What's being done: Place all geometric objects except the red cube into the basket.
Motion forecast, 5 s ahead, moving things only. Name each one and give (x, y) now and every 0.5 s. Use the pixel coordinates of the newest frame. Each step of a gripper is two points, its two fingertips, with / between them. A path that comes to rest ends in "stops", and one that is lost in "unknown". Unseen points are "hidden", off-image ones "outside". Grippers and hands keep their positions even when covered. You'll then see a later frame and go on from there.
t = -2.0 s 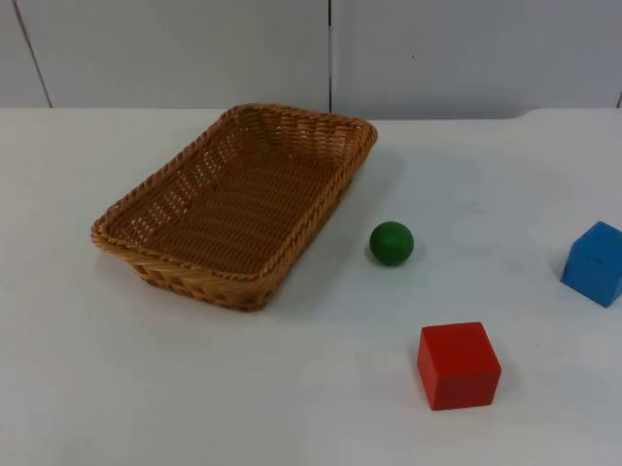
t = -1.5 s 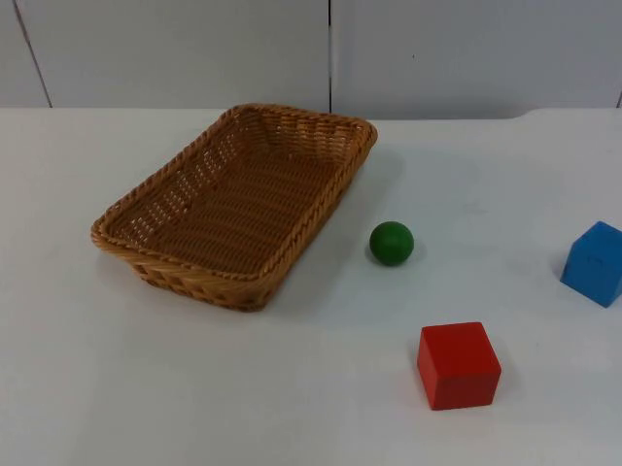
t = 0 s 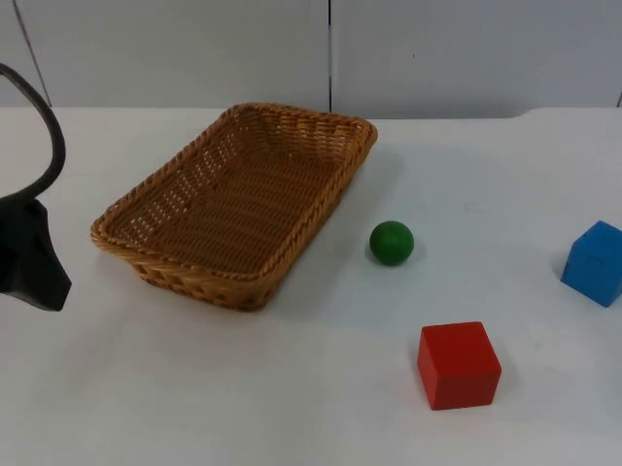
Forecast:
green ball: (392, 243) (392, 243) (392, 243) (392, 243) (392, 243) (392, 243) hidden (411, 138) (287, 118) (219, 179) (222, 228)
left gripper: (62, 306)/(0, 280) (76, 289)/(0, 260) (225, 153)/(117, 123) (403, 198)/(356, 158) (425, 268)/(387, 224) (413, 279)/(381, 235) (409, 284)/(381, 241) (431, 190)/(396, 155) (314, 140)/(271, 115) (246, 196)/(203, 177) (257, 236)/(184, 206)

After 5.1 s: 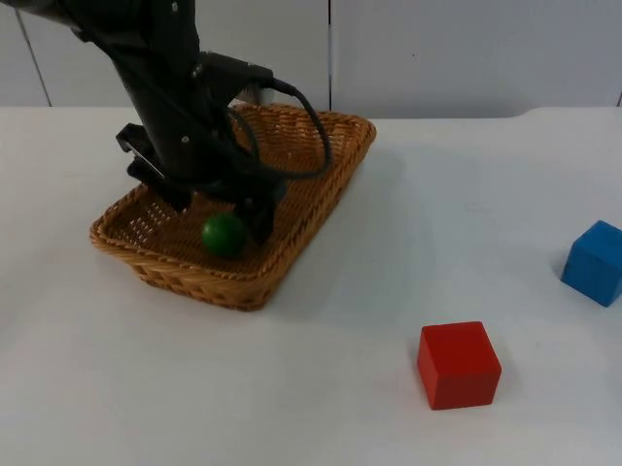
green ball: (224, 236) (220, 262) (213, 261) stops
blue cube: (599, 263) (599, 263) (599, 263) (599, 263) (599, 263) (599, 263) (599, 263) (599, 263) (599, 263) (620, 182) (606, 101)
left gripper: (261, 242)/(182, 210) (253, 187)/(153, 156) (198, 177)/(77, 146) (66, 278)/(0, 254) (14, 250)/(0, 233) outside outside outside outside outside outside
right gripper: outside outside outside outside outside outside outside (587, 238)/(620, 196) (563, 299)/(617, 252) (594, 199)/(620, 170) (571, 118)/(617, 90)

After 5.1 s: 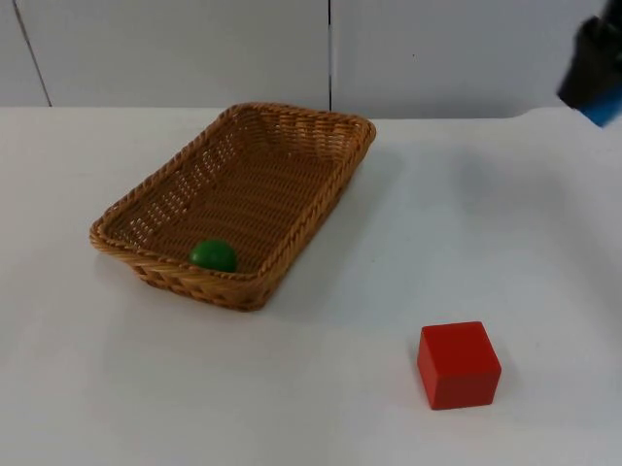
blue cube: (603, 85) (368, 63) (270, 145) (259, 160) (248, 175) (244, 181) stops
right gripper: (567, 102)/(616, 74) (330, 79)/(379, 53) (236, 159)/(281, 133) outside outside outside (312, 2)/(398, 0) (506, 104)/(584, 51) outside outside outside

